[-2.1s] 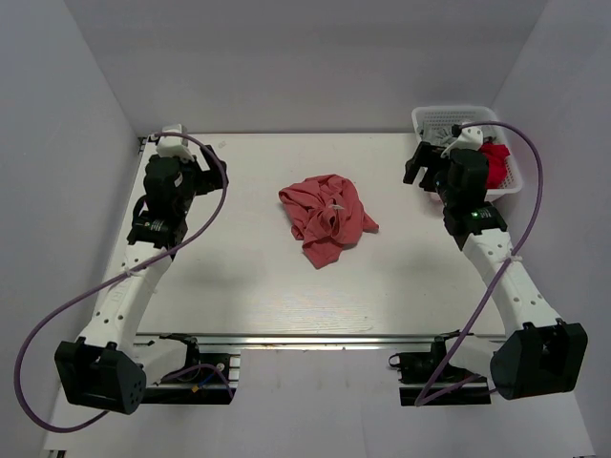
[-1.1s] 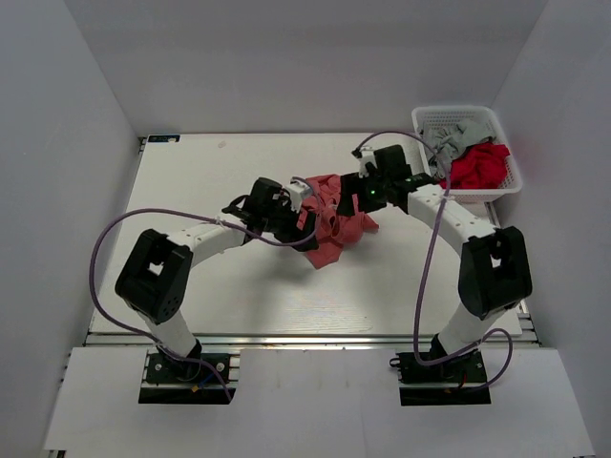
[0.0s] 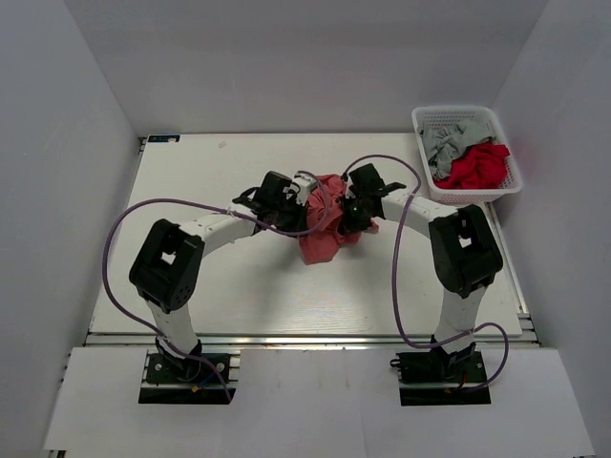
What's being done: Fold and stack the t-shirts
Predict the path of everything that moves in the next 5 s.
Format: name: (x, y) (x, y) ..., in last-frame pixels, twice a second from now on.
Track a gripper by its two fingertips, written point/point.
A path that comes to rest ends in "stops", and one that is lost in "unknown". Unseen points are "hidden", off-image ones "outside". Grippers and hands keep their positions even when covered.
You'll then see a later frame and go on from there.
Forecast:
salmon-red t-shirt: (326, 216) (327, 177) (328, 153) (322, 177) (304, 219) (288, 255) (286, 255) (286, 255) (286, 254) (288, 245) (293, 231)
robot's left gripper: (307, 233)/(307, 233) (283, 152)/(283, 152) (235, 70)/(235, 70) (191, 53)/(191, 53) (227, 41)/(227, 41) (245, 144)/(271, 150) (234, 151)/(265, 152) (248, 236)/(276, 235) (240, 254)/(268, 249) (229, 237)/(257, 234) (223, 188)/(251, 191)
robot's right gripper: (342, 233)/(342, 233) (375, 144)/(375, 144) (418, 67)/(418, 67) (469, 90)/(469, 90) (424, 86)/(424, 86) (362, 163)/(390, 157) (362, 166)/(390, 163) (358, 231)/(382, 231) (376, 237)/(379, 237) (408, 233)/(409, 233) (405, 210)/(425, 212)

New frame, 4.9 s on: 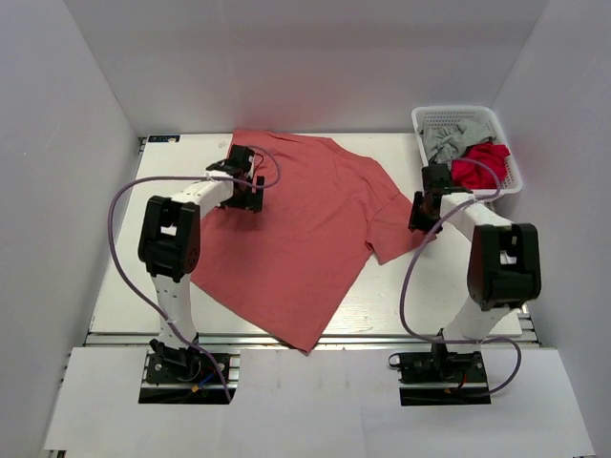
salmon-red t-shirt: (293, 231) (293, 231) (295, 231) (303, 229) (310, 229) (310, 229) (311, 229) (313, 226) stops
robot's left gripper: (225, 207)/(253, 210) (218, 227)/(247, 222) (211, 260)/(237, 245) (210, 208)/(234, 195) (229, 179)/(252, 170) (220, 175)/(243, 165) (223, 177)/(245, 168) (217, 182)/(240, 172) (199, 195)/(225, 182) (180, 298)/(203, 279) (189, 288)/(203, 275)
robot's right gripper: (413, 229)/(424, 232) (364, 161)/(387, 159) (346, 186)/(369, 184) (365, 233)/(391, 235) (352, 231)/(380, 231) (355, 168)/(380, 171) (361, 181)/(385, 187) (364, 169)/(387, 176) (369, 170)/(396, 172) (380, 252)/(410, 256) (373, 294)/(403, 299)

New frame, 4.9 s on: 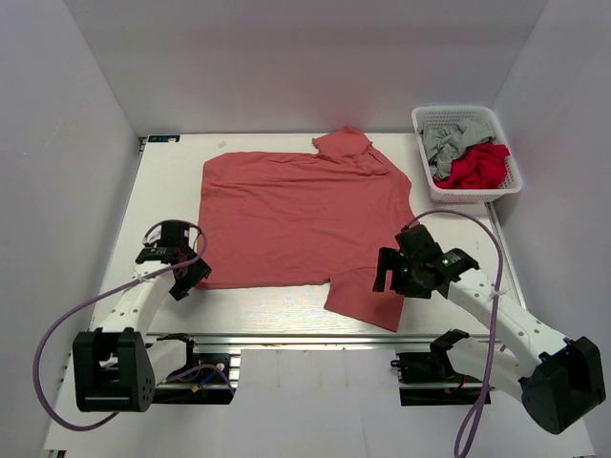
salmon-red t-shirt: (313, 224) (313, 224) (313, 224) (312, 226) (310, 226) (310, 215) (310, 204) (310, 198) (310, 198) (311, 201) (310, 234)
robot's left gripper: (187, 293)/(204, 277) (193, 286)/(200, 280) (197, 284)/(197, 284) (197, 288)/(197, 288) (194, 289)/(194, 289) (197, 243)/(197, 243) (199, 209)/(199, 209) (197, 200)/(212, 187) (197, 204)/(218, 186) (208, 223)/(229, 206) (201, 266)/(224, 247)
robot's right gripper: (374, 289)/(404, 294) (373, 303)/(404, 310) (374, 317)/(404, 323) (385, 321)/(385, 321) (380, 324)/(380, 324) (362, 250)/(362, 250) (379, 196)/(379, 196) (378, 172)/(386, 175) (374, 176)/(398, 184) (382, 223)/(398, 229) (385, 270)/(403, 279)

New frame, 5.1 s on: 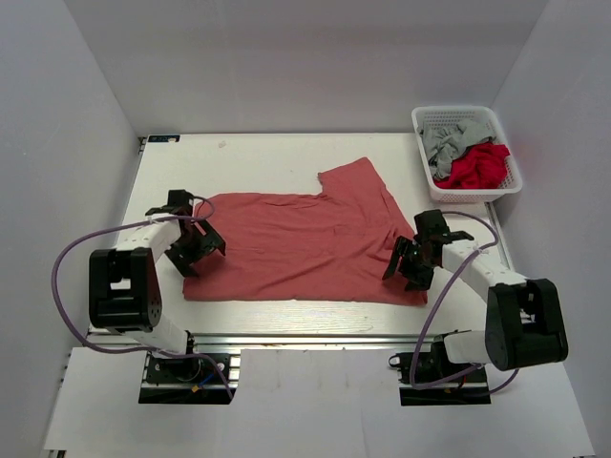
salmon-red t-shirt: (309, 242) (309, 242) (309, 242) (309, 242) (309, 242) (309, 243) (307, 247) (304, 260) stops
robot's left gripper: (199, 274)/(222, 254) (185, 218)/(209, 200) (191, 212)/(207, 201) (207, 204)/(207, 204) (210, 205)/(210, 205) (209, 203)/(209, 203) (201, 202)/(201, 202) (193, 219)/(193, 219) (168, 271)/(193, 251) (198, 235)/(221, 220) (192, 255)/(213, 243)
robot's right gripper: (384, 277)/(405, 287) (372, 204)/(399, 211) (366, 157)/(392, 161) (361, 165)/(385, 169) (355, 160)/(370, 163) (368, 165)/(368, 165) (383, 169)/(383, 169) (395, 215)/(395, 215) (382, 279)/(410, 282) (372, 255)/(400, 257) (372, 254)/(399, 256)

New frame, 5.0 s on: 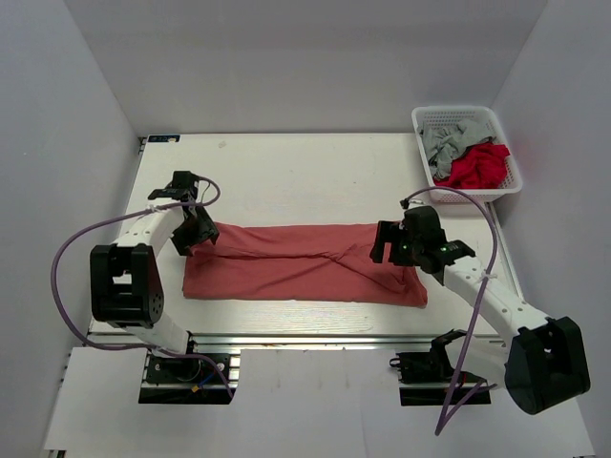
salmon-red t-shirt: (304, 262) (304, 262) (302, 260) (303, 262) (303, 262) (303, 262) (303, 262) (303, 262) (303, 262) (303, 262) (289, 241)
robot's left gripper: (192, 255)/(213, 243) (206, 247)/(206, 247) (204, 204)/(204, 204) (195, 244)/(199, 242) (184, 239)/(211, 223) (210, 250)/(235, 236) (208, 254)/(234, 240) (205, 255)/(231, 242) (203, 258)/(230, 245) (205, 256)/(232, 243) (215, 309)/(243, 293)
robot's right gripper: (372, 254)/(399, 256) (371, 254)/(399, 256) (370, 253)/(398, 255) (370, 261)/(397, 263) (364, 250)/(391, 248) (342, 249)/(361, 242) (338, 245)/(344, 242) (338, 260)/(338, 260) (313, 293)/(329, 286) (342, 271)/(368, 274) (336, 231)/(361, 238)

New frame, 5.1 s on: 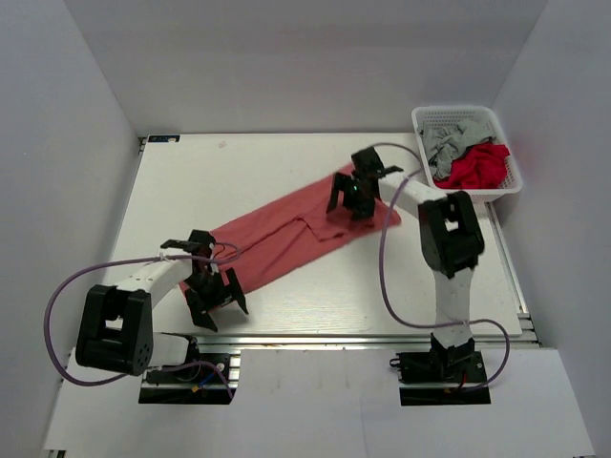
salmon-red t-shirt: (286, 237) (270, 224) (269, 223) (279, 227) (305, 233) (309, 234) (309, 234) (309, 234) (310, 233) (311, 224) (313, 206)
robot's left gripper: (218, 329)/(247, 313) (243, 283)/(271, 273) (221, 249)/(249, 246) (224, 276)/(251, 273) (295, 291)/(324, 291) (300, 263)/(330, 268) (239, 305)/(270, 299) (257, 315)/(276, 312) (259, 324)/(273, 322) (276, 302)/(276, 302) (288, 247)/(288, 247)
robot's right gripper: (328, 213)/(352, 219) (310, 178)/(332, 178) (324, 161)/(349, 159) (327, 189)/(351, 187) (324, 196)/(348, 194) (327, 194)/(351, 192) (336, 266)/(360, 266) (324, 323)/(346, 323) (322, 326)/(340, 327) (331, 307)/(331, 307) (336, 248)/(336, 248)

